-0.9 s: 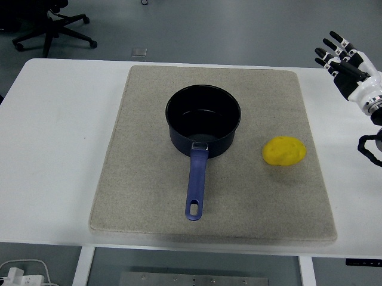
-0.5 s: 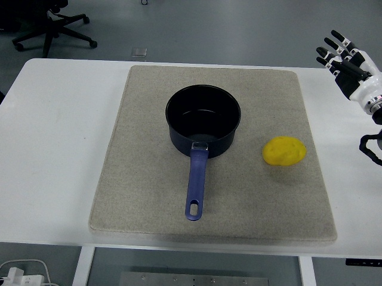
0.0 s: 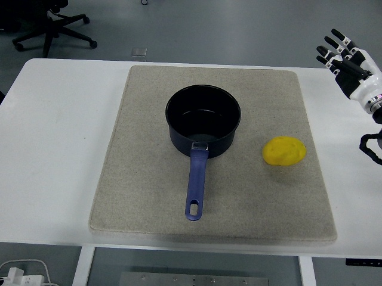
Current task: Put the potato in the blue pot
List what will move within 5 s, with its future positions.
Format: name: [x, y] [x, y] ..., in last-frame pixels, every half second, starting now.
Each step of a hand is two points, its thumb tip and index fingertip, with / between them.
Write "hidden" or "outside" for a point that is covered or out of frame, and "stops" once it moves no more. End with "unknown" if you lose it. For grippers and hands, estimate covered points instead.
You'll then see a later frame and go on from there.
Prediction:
yellow potato: [284, 151] [284, 151] [284, 151] [284, 151] [284, 151] [284, 151] [284, 151] [285, 151] [287, 152] [291, 151] [297, 142]
five-fingered robot hand: [318, 48]/[333, 30] [321, 48]/[335, 30] [322, 47]/[339, 28] [304, 61]/[318, 31] [292, 107]/[291, 66] [299, 144]/[286, 102] [301, 161]/[283, 120] [292, 168]/[272, 130] [289, 170]/[270, 139] [289, 168]/[271, 143] [294, 160]/[276, 134]

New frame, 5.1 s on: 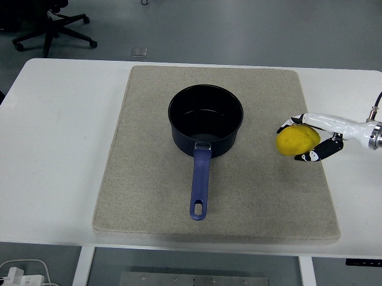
yellow potato: [298, 140] [303, 126] [306, 106] [257, 89] [192, 97] [194, 98] [196, 119] [207, 127] [211, 130] stops
five-fingered robot hand: [295, 158]/[278, 132] [300, 144]/[282, 118] [303, 125]/[284, 99] [255, 110]/[233, 82] [194, 116]/[170, 91] [198, 116]/[174, 94] [209, 113]/[181, 77] [237, 81]/[222, 38] [272, 60]/[276, 20] [310, 53]/[326, 26] [323, 57]/[341, 35]

